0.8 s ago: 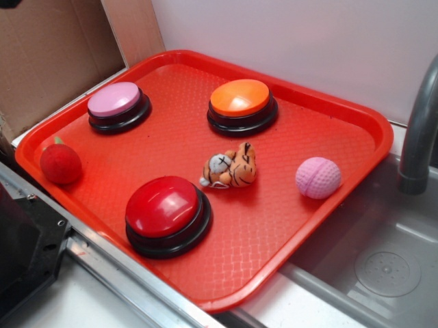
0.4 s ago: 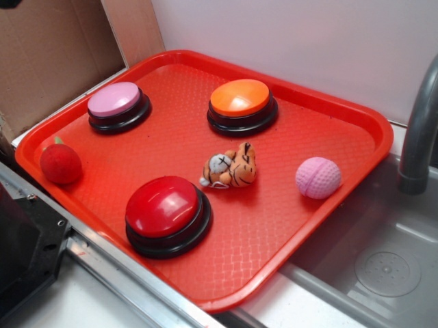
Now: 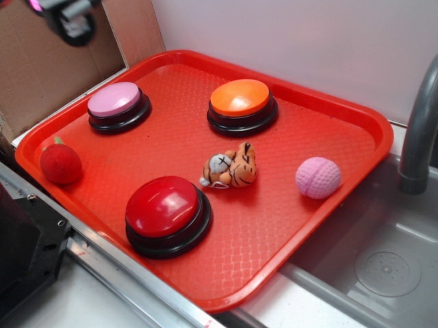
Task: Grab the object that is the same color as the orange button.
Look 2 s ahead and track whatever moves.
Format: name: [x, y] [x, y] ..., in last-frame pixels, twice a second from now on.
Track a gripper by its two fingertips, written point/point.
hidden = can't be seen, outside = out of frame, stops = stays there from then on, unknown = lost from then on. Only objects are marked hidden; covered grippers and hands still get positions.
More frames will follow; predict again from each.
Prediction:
robot's right gripper: [60, 14]/[88, 34] [175, 67]/[186, 100] [221, 123]/[230, 160] [237, 159]/[242, 196] [238, 168]/[243, 195]

